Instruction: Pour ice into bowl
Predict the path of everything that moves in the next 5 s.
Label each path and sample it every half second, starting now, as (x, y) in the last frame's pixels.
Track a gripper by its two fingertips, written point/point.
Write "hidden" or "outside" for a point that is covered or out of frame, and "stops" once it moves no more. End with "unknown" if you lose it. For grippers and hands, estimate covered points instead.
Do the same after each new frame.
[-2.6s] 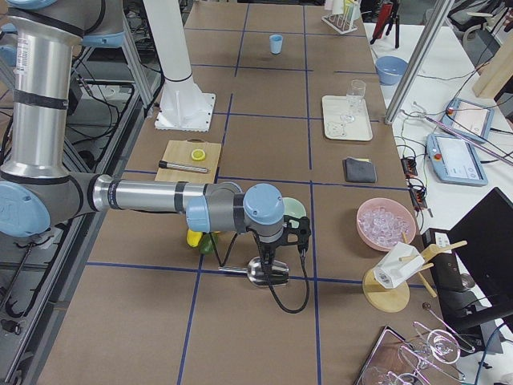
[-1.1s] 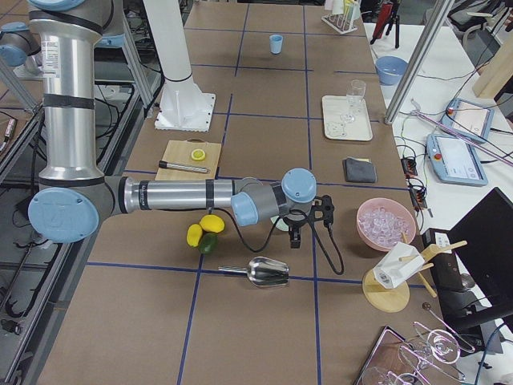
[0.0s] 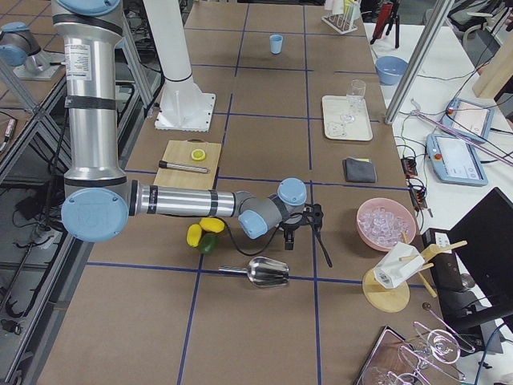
light green bowl: hidden hidden hidden (290, 200) (296, 172) (288, 137) (281, 103) (277, 85) stops
robot's left gripper: outside outside outside outside outside outside/(280, 4) (277, 7)/(274, 12) (273, 18)/(272, 24) (268, 30)/(267, 36) (267, 32)/(266, 38) (271, 34)/(270, 40)
robot's right gripper: (288, 222)/(288, 244) (284, 224)/(284, 241) (284, 226)/(284, 228) (286, 211)/(286, 212) (291, 179)/(291, 180) (287, 146)/(287, 147) (277, 111)/(277, 112) (269, 94)/(269, 95) (273, 88)/(273, 89) (274, 87)/(273, 89) (280, 76)/(275, 85)

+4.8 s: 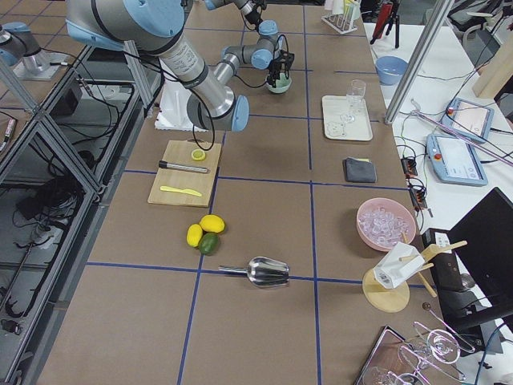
robot's left gripper: (269, 33)/(268, 39) (273, 36)/(273, 43) (274, 36)/(274, 44) (276, 38)/(276, 46) (277, 42)/(277, 50) (278, 42)/(277, 51) (278, 42)/(278, 50) (279, 40)/(279, 49) (280, 40)/(280, 48) (283, 39)/(283, 45) (288, 36)/(287, 44)
robot's right gripper: (277, 80)/(274, 87) (283, 69)/(276, 81) (286, 67)/(279, 79) (286, 67)/(280, 79) (287, 67)/(280, 79) (286, 65)/(279, 78) (286, 66)/(279, 78) (285, 68)/(279, 81) (284, 71)/(277, 84) (282, 80)/(276, 94) (281, 93)/(276, 107)

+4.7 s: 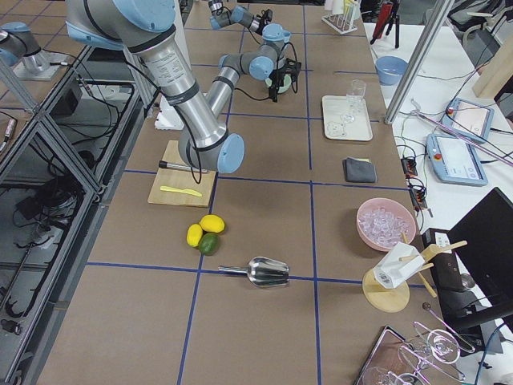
light blue cup: (282, 38) (285, 40) (288, 41) (291, 43) (291, 44) (289, 46) (289, 45) (289, 44) stops
robot's left gripper: (285, 37)/(285, 44) (290, 37)/(288, 46) (294, 43)/(292, 51) (297, 41)/(296, 52) (296, 40)/(294, 53) (295, 41)/(292, 54) (296, 39)/(293, 49) stops
robot's right gripper: (281, 86)/(275, 100) (281, 96)/(277, 111) (283, 105)/(279, 120) (285, 114)/(281, 130) (286, 115)/(282, 131) (287, 116)/(283, 132) stops

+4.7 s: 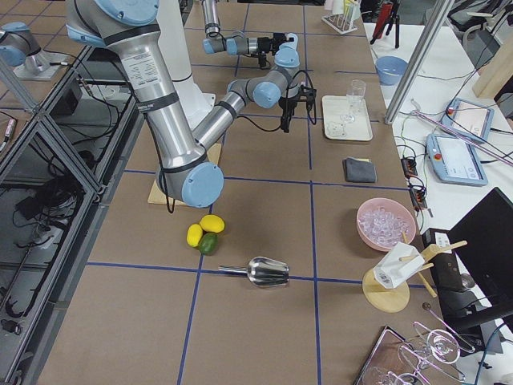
light blue cup: (289, 41) (287, 39) (286, 38) (284, 35) (283, 31) (282, 29) (282, 33) (283, 37) (282, 39) (280, 39) (277, 39)
robot's left gripper: (294, 39)/(293, 47) (293, 38)/(291, 48) (291, 36)/(290, 45) (289, 26)/(288, 34) (287, 21)/(287, 29) (287, 22)/(287, 29) (288, 25)/(287, 32) (289, 30)/(287, 38) (287, 35)/(285, 45) (285, 35)/(281, 46) (284, 36)/(279, 46)

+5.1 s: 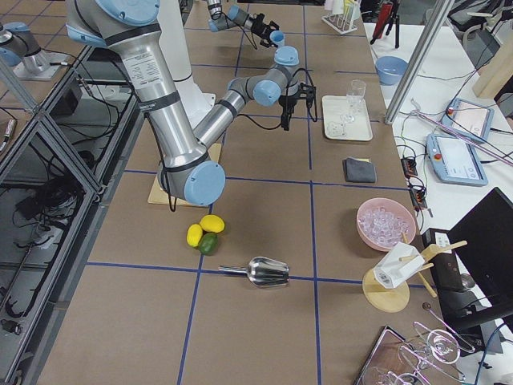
robot's left gripper: (284, 36)/(279, 46) (283, 36)/(279, 44) (282, 38)/(279, 45) (282, 38)/(280, 45) (282, 39)/(279, 45) (281, 38)/(278, 46) (279, 39)/(277, 47) (277, 35)/(274, 43) (276, 34)/(272, 42) (272, 34)/(267, 40) (268, 30)/(263, 36)
robot's right gripper: (291, 114)/(287, 129) (293, 115)/(289, 131) (292, 115)/(289, 131) (287, 106)/(284, 122) (283, 93)/(279, 108) (283, 87)/(279, 101) (281, 82)/(277, 96) (280, 83)/(276, 97) (280, 81)/(276, 94) (279, 82)/(276, 95) (276, 85)/(272, 97)

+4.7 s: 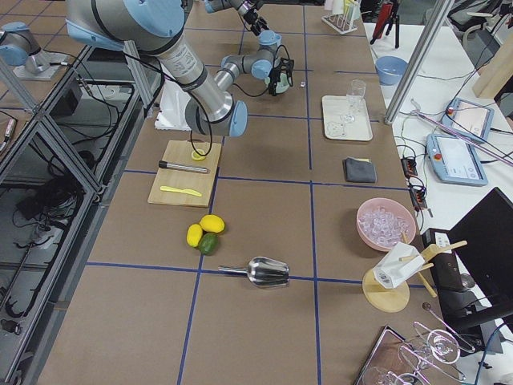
light green bowl: (278, 83) (278, 83) (278, 83) (281, 78) (284, 72) (290, 84) (300, 116) (299, 158) (291, 187) (283, 199) (277, 212)
robot's left gripper: (270, 32)/(266, 38) (267, 28)/(261, 34) (266, 27)/(260, 33) (265, 28)/(260, 34) (273, 24)/(267, 30) (289, 18)/(282, 27) (300, 13)/(293, 21) (303, 2)/(296, 10) stops
robot's right gripper: (278, 82)/(274, 95) (275, 86)/(271, 98) (274, 88)/(273, 96) (275, 90)/(275, 90) (281, 80)/(281, 81) (285, 87)/(285, 88) (300, 122)/(300, 123) (301, 172)/(301, 173) (282, 214)/(282, 215) (276, 217)/(276, 224) (280, 206)/(279, 226)

